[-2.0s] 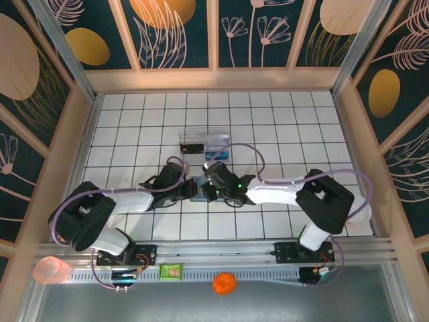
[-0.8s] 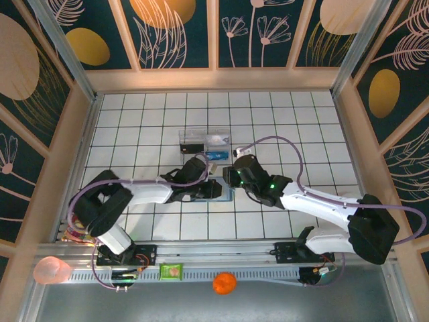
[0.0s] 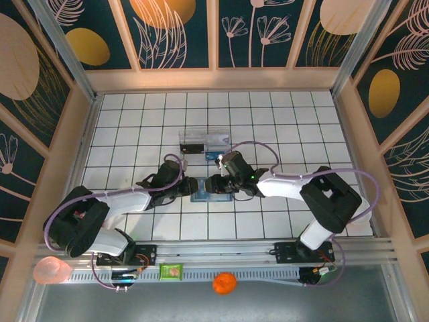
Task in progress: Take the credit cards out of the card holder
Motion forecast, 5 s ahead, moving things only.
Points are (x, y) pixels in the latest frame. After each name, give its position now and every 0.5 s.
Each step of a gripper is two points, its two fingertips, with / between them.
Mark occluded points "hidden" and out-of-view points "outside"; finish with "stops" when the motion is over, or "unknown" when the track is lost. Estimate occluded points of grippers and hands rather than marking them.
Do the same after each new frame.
blue credit card: (202, 188) (202, 188) (203, 188) (204, 188) (205, 188) (205, 188) (206, 188) (210, 186) (215, 184) (215, 166) (214, 153)
robot's right gripper: (206, 187)/(212, 187) (201, 185)/(207, 185) (203, 187)/(208, 188) (204, 187)/(210, 188) (206, 181)/(209, 181) (206, 183)/(210, 183) (210, 187)/(214, 187) (211, 187)/(212, 187) (216, 184)/(216, 184) (220, 168)/(220, 168) (215, 150)/(215, 149)

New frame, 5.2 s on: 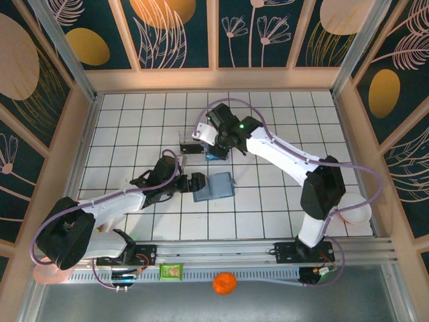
robot's left gripper: (184, 182)/(203, 180) (174, 182)/(194, 179) (173, 183)/(193, 179) (172, 184)/(193, 180) (172, 184)/(193, 180) (172, 184)/(193, 180) (173, 184)/(193, 179) (169, 179)/(189, 174) (167, 181)/(187, 176) stops
robot's right gripper: (213, 147)/(213, 146) (214, 148)/(214, 148) (216, 151)/(216, 151) (216, 152)/(216, 152) (216, 155)/(216, 155) (215, 158)/(215, 155) (209, 150)/(210, 143) (206, 143)/(207, 143) (219, 168)/(220, 168) (217, 157)/(217, 157) (216, 155)/(217, 155)

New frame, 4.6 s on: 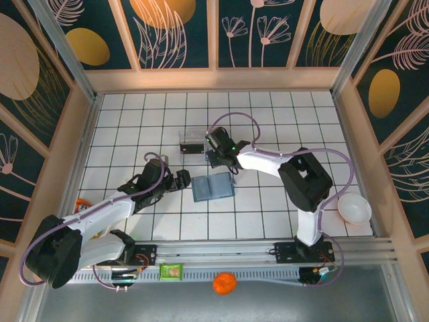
robot's left gripper: (165, 181)/(186, 176) (165, 181)/(186, 176) (165, 181)/(186, 176) (163, 181)/(184, 176) (160, 184)/(181, 178) (167, 185)/(183, 181) (189, 186)/(192, 185) (194, 190)/(194, 190) (195, 191)/(196, 191) stops
robot's right gripper: (217, 155)/(217, 155) (216, 154)/(216, 154) (214, 154)/(217, 153) (198, 183)/(203, 179) (198, 194)/(203, 189) (200, 192)/(200, 192) (200, 191)/(200, 191) (200, 191)/(200, 191) (200, 192)/(200, 192) (202, 192)/(202, 192) (213, 189)/(217, 188)

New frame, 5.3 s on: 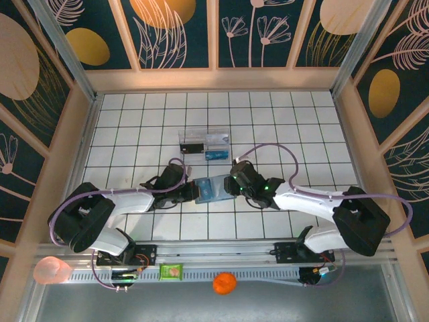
robot's left gripper: (198, 192)/(198, 192) (219, 189)/(219, 189) (222, 192)/(225, 192) (194, 187)/(198, 187) (193, 189)/(197, 188) (193, 189)/(196, 189) (193, 188)/(196, 188) (202, 188)/(203, 188) (199, 187)/(199, 187) stops
robot's right gripper: (227, 182)/(235, 182) (232, 176)/(240, 176) (236, 175)/(244, 175) (210, 185)/(216, 184) (205, 188)/(210, 187) (208, 188)/(212, 187) (209, 184)/(215, 184) (210, 178)/(215, 177) (212, 183)/(216, 183) stops

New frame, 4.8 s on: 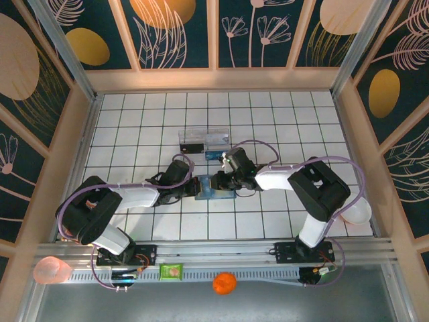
blue credit card: (207, 187) (206, 186) (206, 186) (212, 184) (220, 177) (212, 147) (210, 136) (214, 151) (215, 153) stops
robot's left gripper: (198, 187)/(198, 187) (198, 186)/(198, 186) (198, 186)/(198, 186) (198, 186)/(198, 186) (198, 186)/(199, 186) (192, 178)/(209, 178) (180, 181)/(199, 179) (173, 183)/(194, 180) stops
robot's right gripper: (211, 185)/(215, 185) (212, 184)/(213, 185) (212, 185)/(212, 185) (217, 182)/(217, 182) (223, 175)/(223, 175) (217, 148)/(217, 148) (212, 136)/(212, 136) (215, 150)/(215, 149) (216, 150)/(216, 150) (216, 152)/(216, 152) (215, 156)/(215, 155)

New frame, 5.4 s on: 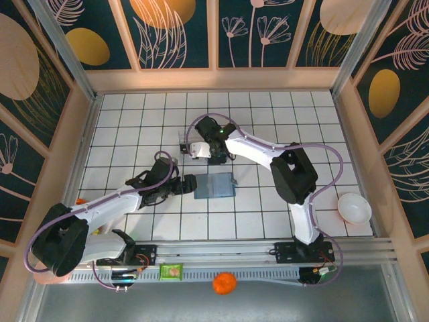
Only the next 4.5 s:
robot's left gripper: (172, 186)/(193, 182) (171, 183)/(192, 180) (163, 180)/(185, 175) (161, 181)/(183, 176) (160, 181)/(182, 176) (158, 180)/(180, 175) (141, 155)/(165, 148) (106, 147)/(129, 136) (109, 149)/(132, 141) (109, 152)/(132, 145)
robot's right gripper: (215, 159)/(215, 154) (207, 149)/(208, 140) (213, 140)/(213, 140) (217, 163)/(217, 163) (216, 155)/(216, 154) (209, 166)/(214, 164) (228, 154)/(251, 151) (250, 140)/(274, 143) (275, 135)/(298, 142) (307, 132)/(331, 142)

